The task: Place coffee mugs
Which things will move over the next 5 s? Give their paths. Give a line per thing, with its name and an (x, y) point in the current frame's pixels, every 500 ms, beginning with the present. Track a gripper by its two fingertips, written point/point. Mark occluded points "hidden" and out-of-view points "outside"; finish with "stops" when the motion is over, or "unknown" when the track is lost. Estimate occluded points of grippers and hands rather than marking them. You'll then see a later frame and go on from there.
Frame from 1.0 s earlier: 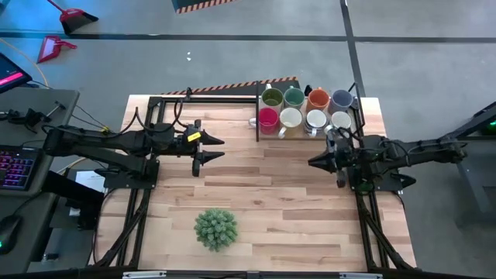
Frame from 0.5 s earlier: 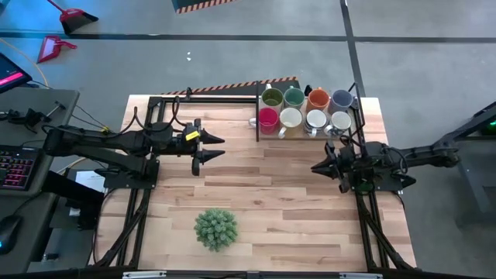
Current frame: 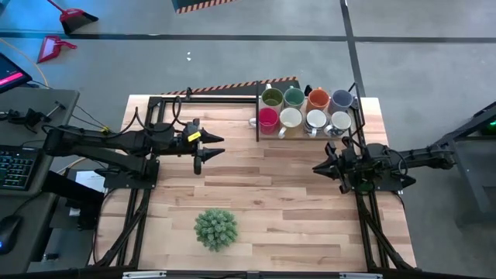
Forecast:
robot's left gripper: (224, 140)/(225, 149) (223, 150)/(223, 159) (218, 150)/(218, 158) (217, 153)/(217, 162) (217, 153)/(217, 162) (217, 153)/(217, 162) (217, 153)/(217, 162) (216, 152)/(216, 161) (199, 142)/(198, 152) (194, 146)/(192, 155) (197, 156)/(196, 164)

